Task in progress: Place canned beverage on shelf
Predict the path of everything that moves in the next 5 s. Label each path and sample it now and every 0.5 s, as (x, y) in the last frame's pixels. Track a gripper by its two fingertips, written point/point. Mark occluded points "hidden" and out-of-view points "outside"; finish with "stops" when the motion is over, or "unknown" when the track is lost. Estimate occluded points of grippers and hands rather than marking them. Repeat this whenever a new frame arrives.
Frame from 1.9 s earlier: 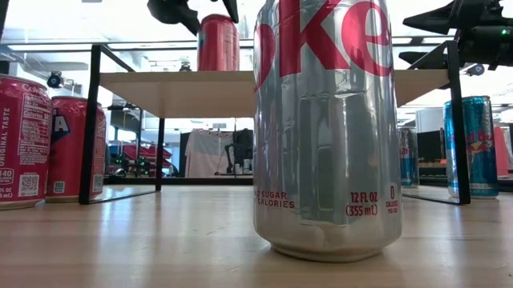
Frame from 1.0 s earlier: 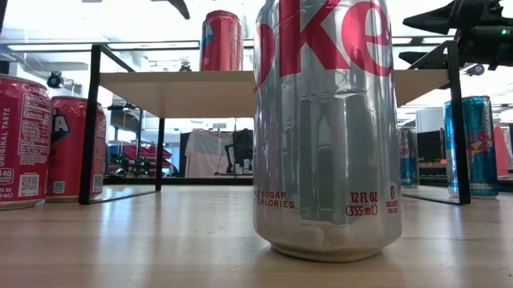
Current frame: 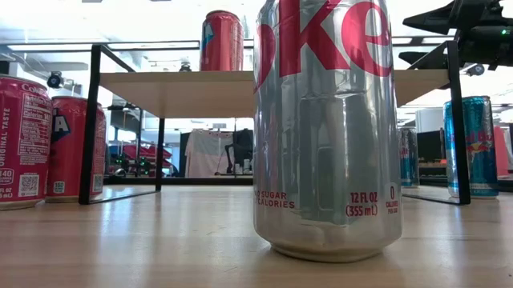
robot's left gripper: outside outside outside (226, 21)/outside (230, 37)/(237, 10) (229, 47)/(238, 17) (229, 46)/(237, 20) (229, 42)/(237, 14) (225, 40)/(234, 13) (223, 46)/(245, 29) (212, 44)/(238, 26)

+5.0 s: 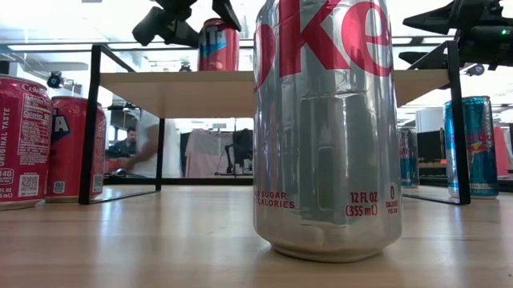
red Fanta can: (218, 54) (219, 52) (220, 50) (220, 49) (221, 48) (222, 48) (224, 49) (226, 51) (216, 54) (204, 57) (192, 60)
robot's left gripper: (212, 44)/(238, 26) (210, 44)/(237, 25) (209, 35)/(244, 8) (207, 21)/(239, 3) (206, 26)/(228, 4) (212, 36)/(221, 15) (229, 45)/(235, 23) (237, 52)/(244, 33) (231, 55)/(240, 36) (207, 56)/(217, 41) (200, 60)/(212, 45)

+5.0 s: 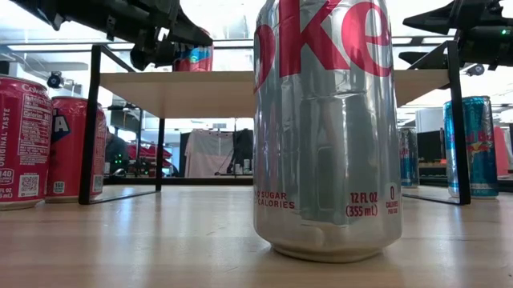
robot's left gripper: (200, 60)/(212, 45) (198, 60)/(210, 45) (193, 54)/(205, 32) (168, 35)/(178, 10) (156, 16)/outside (132, 32)/(130, 5) (130, 61)/(120, 37) (135, 67)/(125, 42) (134, 66)/(128, 43) (135, 81)/(132, 60) (138, 70)/(126, 55)
robot's right gripper: (406, 26)/(404, 55) (406, 26)/(404, 55) (406, 26)/(404, 55) (406, 26)/(404, 55) (406, 26)/(404, 55) (406, 26)/(404, 55) (406, 26)/(404, 55) (406, 26)/(404, 55) (406, 26)/(405, 53) (407, 22)/(403, 52) (399, 34)/(408, 56)

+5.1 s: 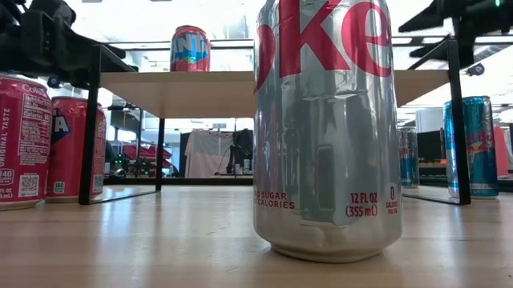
robot's right gripper: (401, 30)/(415, 50) (406, 57)/(435, 58) (400, 83)/(428, 81) (389, 107)/(416, 107) (388, 123)/(415, 121) (387, 126)/(414, 126) (387, 131)/(408, 131) (390, 129)/(406, 130) (389, 101)/(404, 103) (372, 73)/(387, 76) (353, 45)/(365, 52)

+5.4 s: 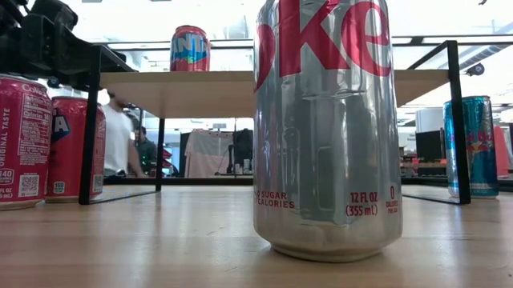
robot's right gripper: (339, 23)/(349, 35) (342, 11)/(350, 27) (351, 18)/(357, 34) (352, 18)/(358, 35) (353, 16)/(359, 34) (353, 16)/(359, 34) (362, 5)/(373, 25) (384, 21)/(398, 34) (388, 16)/(410, 31) outside/(393, 16) outside/(378, 10)

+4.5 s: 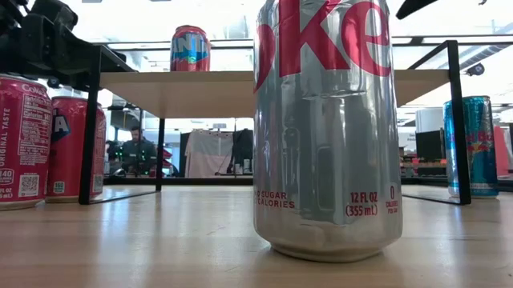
robot's right gripper: outside/(393, 16) outside/(378, 10) (350, 12)/(374, 29) (353, 42)/(379, 51) (343, 35)/(376, 50) (334, 23)/(374, 44) (325, 23)/(364, 40) (325, 38)/(365, 53) (323, 44)/(363, 58) (321, 52)/(361, 63) (319, 49)/(358, 61)

